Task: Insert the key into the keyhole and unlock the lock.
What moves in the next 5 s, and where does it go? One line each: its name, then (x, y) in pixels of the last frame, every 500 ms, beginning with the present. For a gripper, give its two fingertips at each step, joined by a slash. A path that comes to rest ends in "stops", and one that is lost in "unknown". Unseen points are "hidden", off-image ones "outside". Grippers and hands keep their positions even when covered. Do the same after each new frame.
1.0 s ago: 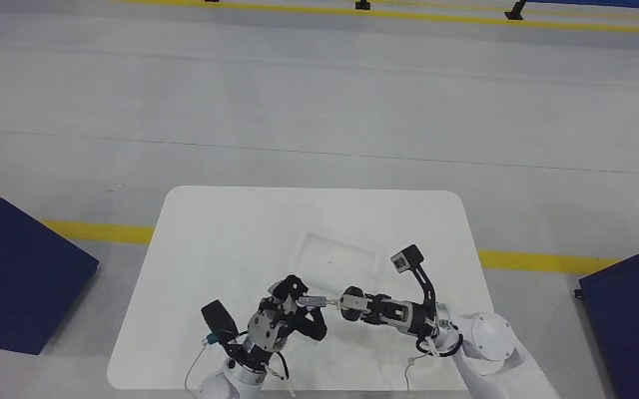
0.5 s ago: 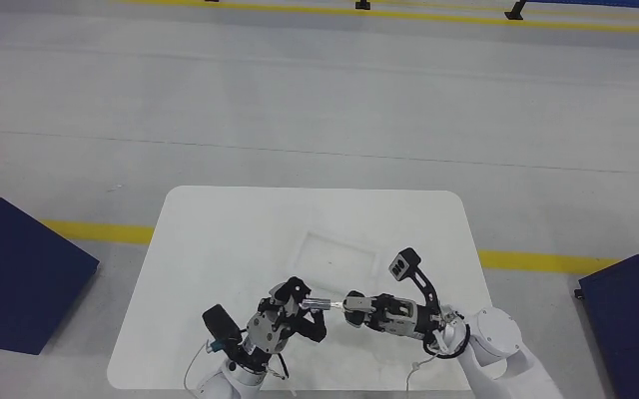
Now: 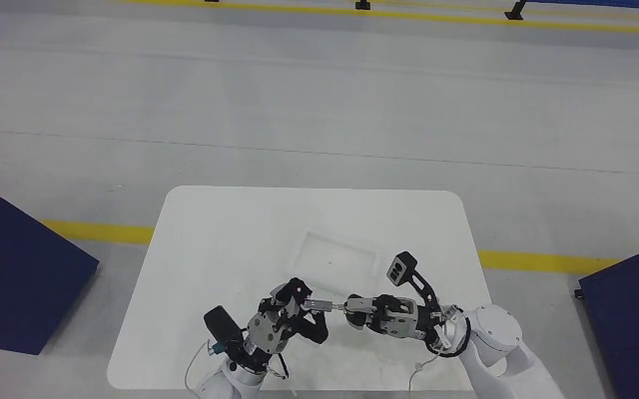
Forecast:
robot's right gripper: (344, 302)/(343, 302) (340, 307)/(340, 307) (341, 307)/(341, 307) (338, 310)/(338, 311) (338, 314)/(338, 315) (341, 312)/(341, 313) (342, 311)/(342, 312) (338, 311)/(338, 312) (336, 314)/(336, 315) (336, 312)/(336, 313) (337, 299)/(335, 332)

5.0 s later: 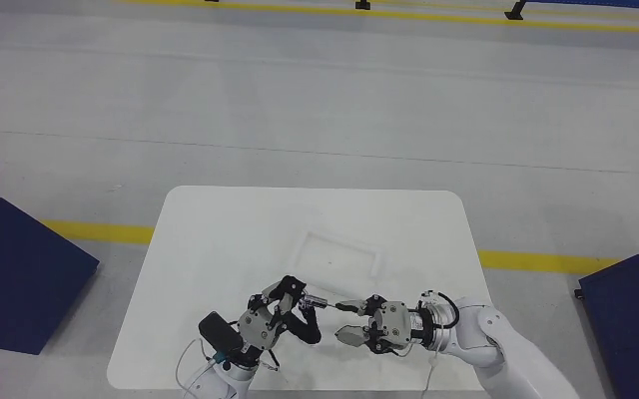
black chain lock: (301, 310) (303, 307) (297, 303) (274, 280) (234, 238) (231, 234) (242, 246) (245, 249) stops
small metal key: (336, 306) (333, 303) (323, 293) (302, 265) (272, 218) (259, 216) (258, 232) (255, 241) (252, 250) (253, 257) (253, 258)
robot's left gripper: (291, 278)/(293, 280) (289, 277)/(291, 278) (276, 269)/(278, 270) (240, 243)/(242, 244) (201, 181)/(204, 182) (214, 189)/(216, 190) (225, 212)/(226, 212) (233, 228)/(234, 228) (231, 237)/(238, 241) (201, 230)/(248, 257) (194, 246)/(258, 283)
robot's right gripper: (337, 299)/(335, 332) (365, 262)/(350, 336) (395, 254)/(360, 310) (397, 266)/(365, 301) stops

